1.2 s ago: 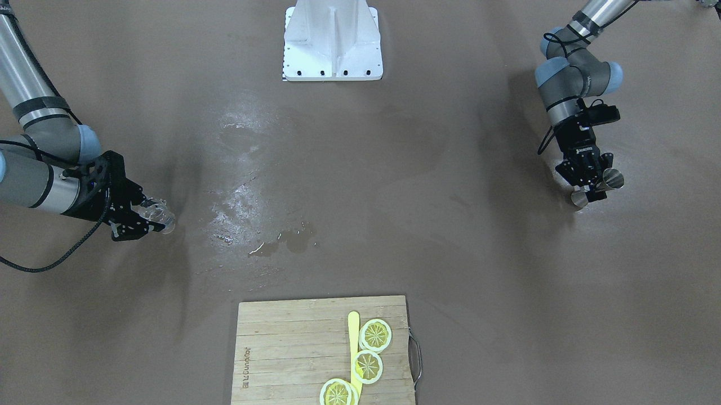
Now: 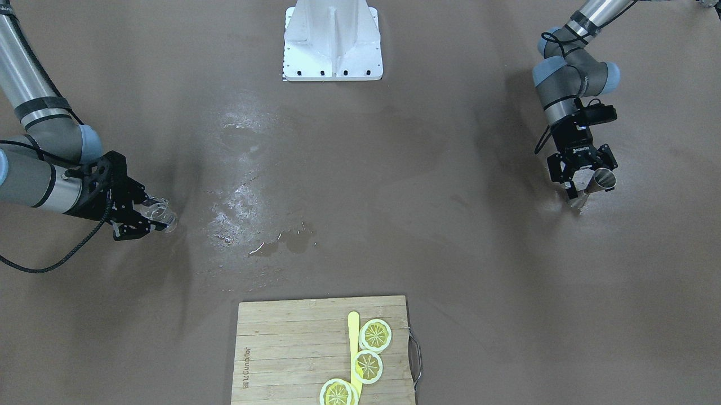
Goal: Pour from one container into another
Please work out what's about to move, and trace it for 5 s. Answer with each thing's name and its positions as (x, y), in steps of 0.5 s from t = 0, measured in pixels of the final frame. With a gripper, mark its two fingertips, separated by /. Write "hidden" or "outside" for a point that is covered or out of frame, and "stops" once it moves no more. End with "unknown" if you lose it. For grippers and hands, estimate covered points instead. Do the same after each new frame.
robot's left gripper: (608, 190)/(575, 197) (618, 168)/(582, 175) (615, 150)/(576, 156) (571, 140)/(531, 144) (530, 139)/(488, 141) (526, 161)/(484, 160) (590, 194)/(554, 200) (651, 215)/(623, 230) (689, 210)/(669, 232) (698, 188)/(682, 211) (712, 172)/(689, 187)
robot's right gripper: (163, 207)/(165, 225) (162, 202)/(166, 228) (161, 198)/(165, 230) (172, 195)/(176, 231) (179, 204)/(176, 244) (107, 263)/(74, 308) outside outside outside outside outside

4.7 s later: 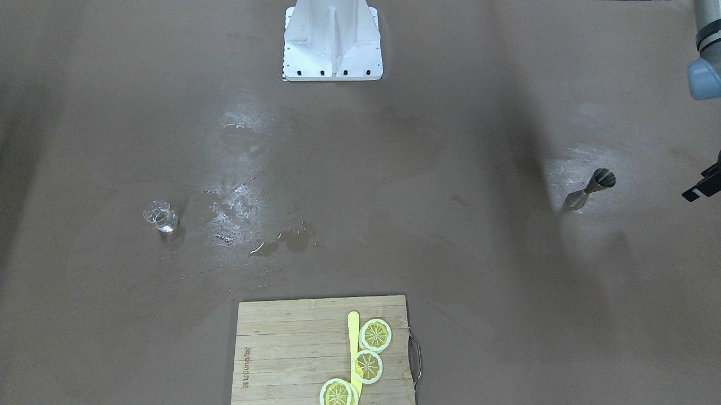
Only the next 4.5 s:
robot's left gripper: (703, 178)/(686, 198) (720, 173)/(692, 181) outside outside outside outside outside outside stops

